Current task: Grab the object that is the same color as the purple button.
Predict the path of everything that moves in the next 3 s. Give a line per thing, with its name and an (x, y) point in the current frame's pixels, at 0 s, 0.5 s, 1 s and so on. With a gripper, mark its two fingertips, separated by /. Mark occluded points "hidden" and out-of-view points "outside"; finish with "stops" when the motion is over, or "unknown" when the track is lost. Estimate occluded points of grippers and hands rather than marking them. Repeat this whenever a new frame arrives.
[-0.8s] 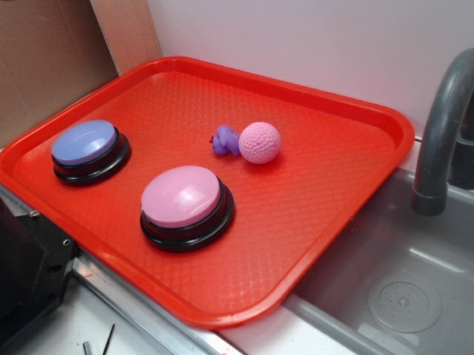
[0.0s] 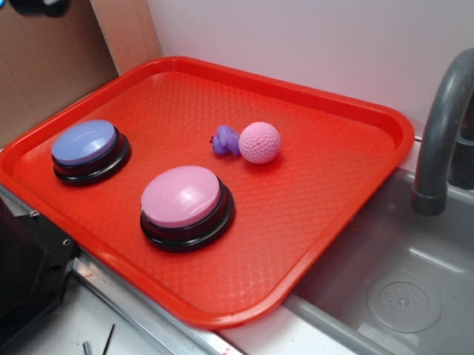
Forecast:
small purple toy: (226, 141) (226, 141) (227, 141) (231, 140) (236, 141) (208, 95) (164, 10)
pink dimpled ball: (259, 143) (260, 142) (261, 141) (265, 139) (271, 138) (263, 143) (268, 145)
robot's right gripper: outside/(54, 10) (82, 58)/(149, 42) (163, 120)/(220, 103) (212, 154)/(262, 140) (218, 156)/(249, 146) (198, 115)/(232, 110) (173, 23)/(205, 25)

